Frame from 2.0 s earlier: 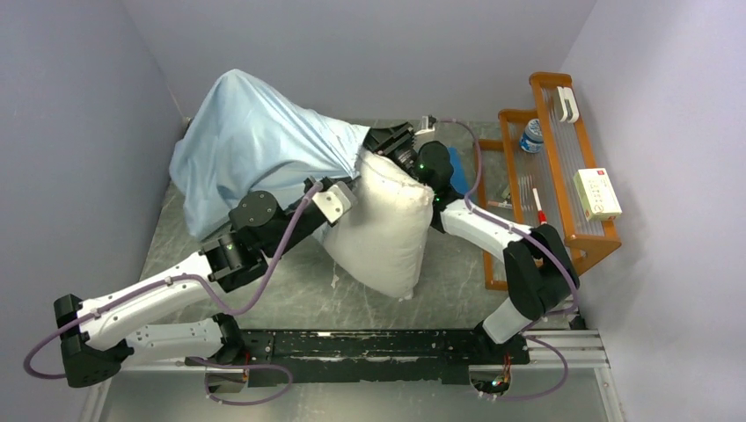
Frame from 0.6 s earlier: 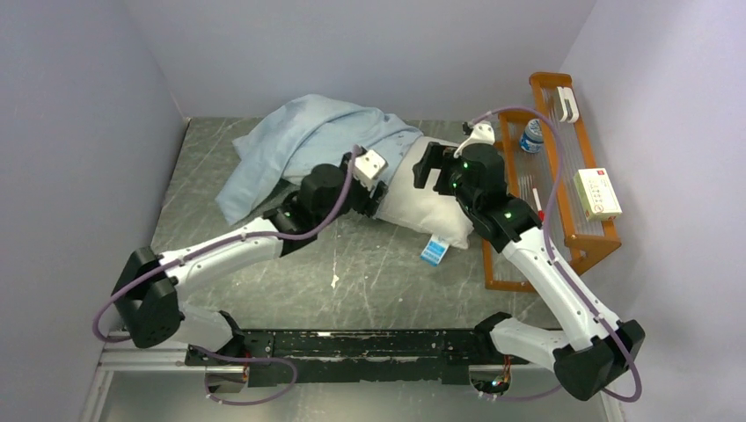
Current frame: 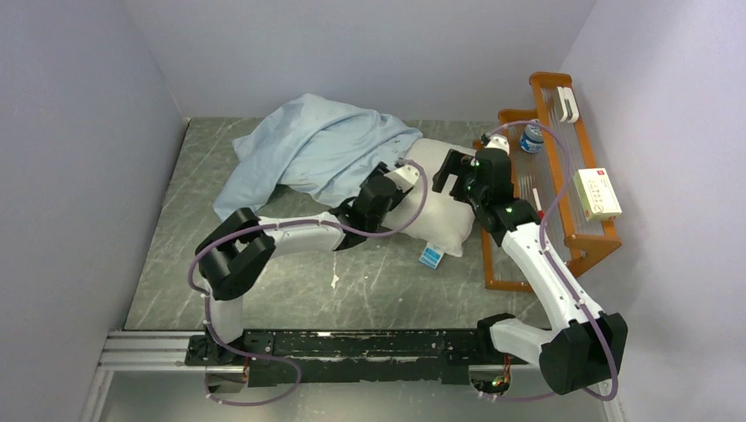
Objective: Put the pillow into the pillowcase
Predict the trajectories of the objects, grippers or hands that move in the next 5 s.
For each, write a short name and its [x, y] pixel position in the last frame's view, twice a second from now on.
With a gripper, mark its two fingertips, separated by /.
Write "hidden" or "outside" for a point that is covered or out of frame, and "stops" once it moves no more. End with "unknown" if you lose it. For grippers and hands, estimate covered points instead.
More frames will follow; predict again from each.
white pillow: [382, 176] [382, 176] [374, 178] [363, 181] [352, 183] stops
light blue pillowcase: [312, 150] [311, 150] [306, 152] [300, 153] [294, 155] [304, 157] [304, 157] [302, 157] [298, 155] stops
robot's left gripper: [381, 172]/[396, 183] [385, 175]/[385, 175] [392, 196]/[392, 196] [376, 197]/[376, 197] [349, 197]/[361, 204] [233, 159]/[252, 148] [220, 208]/[237, 194] [215, 224]/[231, 209] [224, 210]/[224, 210] [182, 79]/[182, 78] [180, 83]/[200, 68]
robot's right gripper: [436, 177]/[468, 186] [432, 186]/[462, 196] [413, 191]/[435, 202] [356, 200]/[378, 205] [385, 189]/[411, 196] [373, 192]/[395, 195] [373, 191]/[394, 192] [375, 188]/[397, 188] stops

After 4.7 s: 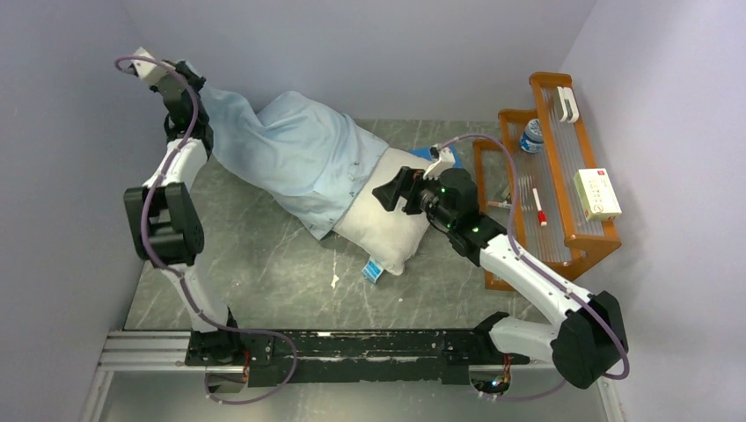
white pillow: [352, 183] [352, 183] [352, 183] [352, 183] [352, 183] [352, 183] [354, 182] [354, 178] [347, 172] [341, 176] [337, 183]
light blue pillowcase: [294, 153] [295, 153] [296, 154] [296, 153] [296, 152] [296, 152] [297, 151] [300, 152] [301, 160] [293, 165] [285, 169]
robot's left gripper: [182, 64]/[183, 62] [188, 69]/[213, 56] [274, 170]/[297, 172] [299, 211]/[319, 219] [310, 227]/[329, 239] [311, 226]/[329, 238] [322, 224]/[323, 225] [326, 224]/[326, 224] [348, 234]/[348, 234] [346, 268]/[353, 273] [342, 205]/[365, 210]
robot's right gripper: [374, 190]/[399, 190] [378, 187]/[404, 189] [386, 205]/[413, 207] [388, 216]/[414, 217] [388, 215]/[414, 216] [388, 214]/[414, 215] [398, 217]/[422, 220] [396, 244]/[416, 257] [354, 224]/[364, 236] [357, 249]/[372, 257] [387, 226]/[410, 235]

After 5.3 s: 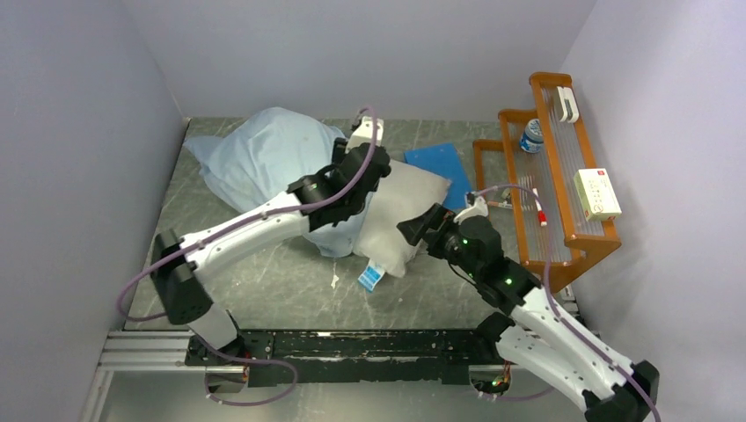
white pillow: [336, 190] [336, 192] [336, 192] [331, 193] [317, 191] [322, 190] [323, 192] [323, 192] [326, 187] [343, 158] [346, 138]
light blue pillowcase: [283, 175] [285, 176] [286, 177] [285, 176] [278, 164] [290, 160] [296, 160] [296, 160] [296, 155] [294, 161] [300, 162]
robot's left gripper: [347, 161]/[369, 166] [370, 148]/[391, 154] [373, 157]/[375, 158] [387, 153]/[387, 153] [397, 169]/[397, 170] [393, 176]/[403, 179] [349, 167]/[377, 182] [354, 195]/[374, 218] [360, 203]/[361, 203] [339, 103]/[339, 103] [325, 94]/[325, 94]
robot's right gripper: [400, 224]/[424, 234] [397, 219]/[424, 228] [403, 215]/[428, 226] [385, 216]/[400, 224] [348, 212]/[360, 216] [348, 210]/[359, 215] [394, 206]/[413, 212] [412, 210]/[434, 218] [419, 205]/[438, 212] [392, 206]/[411, 211] [370, 180]/[378, 185]

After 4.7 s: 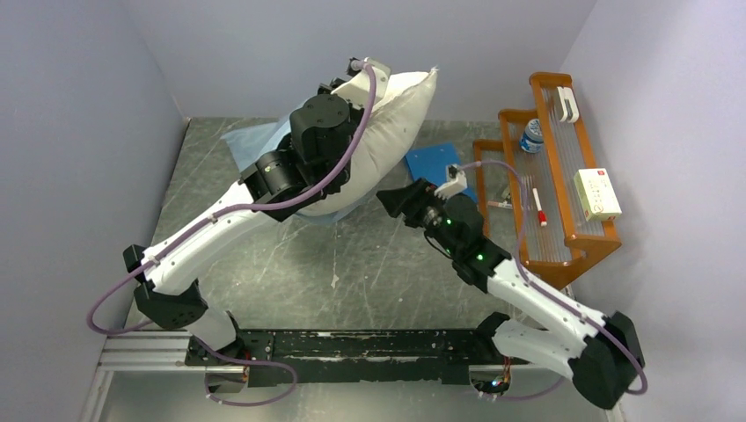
white pillow: [350, 146] [342, 131] [334, 116] [327, 101] [325, 91] [334, 111] [312, 116] [333, 136] [330, 139] [300, 132] [324, 139]
light blue pillowcase: [294, 166] [305, 159] [316, 153] [326, 146] [335, 130] [358, 151] [334, 165] [376, 178] [375, 182] [315, 177] [318, 180]
robot's left gripper: [329, 91]/[329, 91] [325, 95]/[325, 95] [325, 94]/[325, 94] [280, 60]/[280, 60] [286, 62]/[287, 62] [288, 75]/[289, 75] [251, 74]/[251, 74] [294, 98]/[294, 98] [294, 106]/[295, 106] [275, 85]/[278, 85] [284, 95]/[313, 101]
robot's right gripper: [379, 192]/[395, 198] [369, 184]/[376, 189] [358, 163]/[358, 163] [348, 71]/[348, 71] [335, 44]/[335, 44] [356, 87]/[356, 87] [333, 75]/[333, 75] [320, 75]/[320, 75] [312, 68]/[312, 68] [306, 76]/[306, 76] [362, 79]/[362, 79]

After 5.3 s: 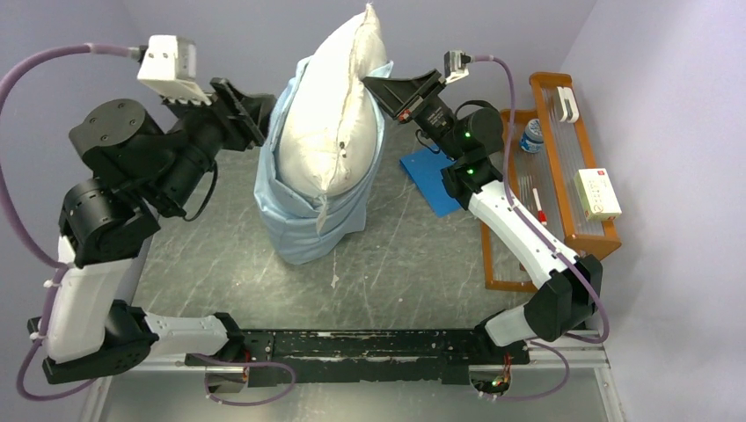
white pillow: [325, 138] [326, 138] [328, 135] [331, 123] [356, 119] [391, 102] [380, 99] [365, 115] [329, 160] [288, 210] [283, 222]
light blue pillowcase: [317, 178] [318, 178] [320, 178] [321, 171] [350, 179] [392, 162] [378, 155] [375, 169] [326, 196] [266, 225] [259, 229]
robot's left gripper: [249, 93]/[277, 95] [278, 106]/[306, 110] [273, 106]/[299, 108] [302, 88]/[303, 88] [291, 43]/[291, 43] [344, 52]/[345, 52] [344, 44]/[344, 44] [338, 31]/[338, 31] outside [334, 99]/[334, 99] [381, 158]/[389, 160]
robot's right gripper: [364, 79]/[364, 79] [365, 79]/[365, 79] [365, 80]/[365, 80] [370, 60]/[370, 60] [396, 7]/[396, 7] outside outside outside [296, 10]/[296, 10] [321, 128]/[321, 128] [367, 178]/[370, 180]

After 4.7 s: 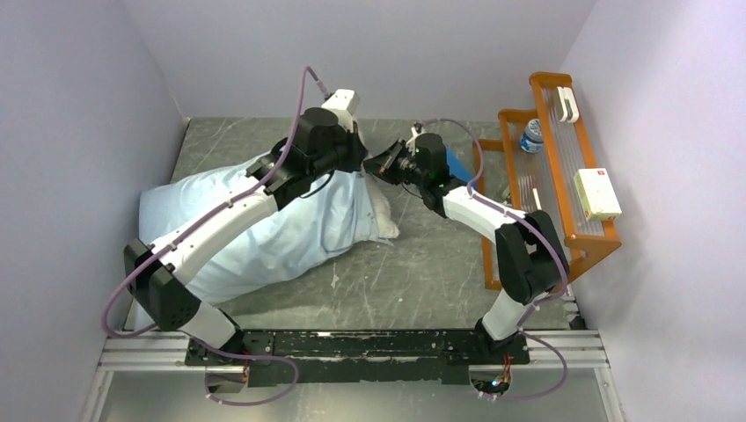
white pillow: [280, 222] [285, 223] [288, 224] [288, 224] [288, 224] [289, 223] [291, 223] [293, 222] [296, 221] [300, 221] [304, 222]
light blue pillowcase: [252, 231] [264, 228] [272, 226] [272, 226] [273, 226] [278, 226] [282, 225] [285, 225] [290, 224] [296, 224] [300, 225]
robot's left gripper: [368, 151]/[368, 151] [363, 156]/[380, 162] [298, 191]/[331, 192] [287, 204]/[319, 202] [287, 205]/[319, 203] [282, 204]/[314, 201] [269, 195]/[303, 188] [234, 201]/[267, 184] [192, 247]/[213, 217] [193, 246]/[213, 216] [200, 220]/[223, 193]
robot's right gripper: [361, 164]/[361, 164] [376, 169]/[392, 173] [391, 225]/[406, 225] [376, 256]/[387, 256] [383, 254]/[383, 254] [423, 248]/[424, 248] [441, 243]/[441, 243] [394, 190]/[419, 194] [359, 152]/[382, 158] [359, 150]/[359, 150] [395, 169]/[399, 170]

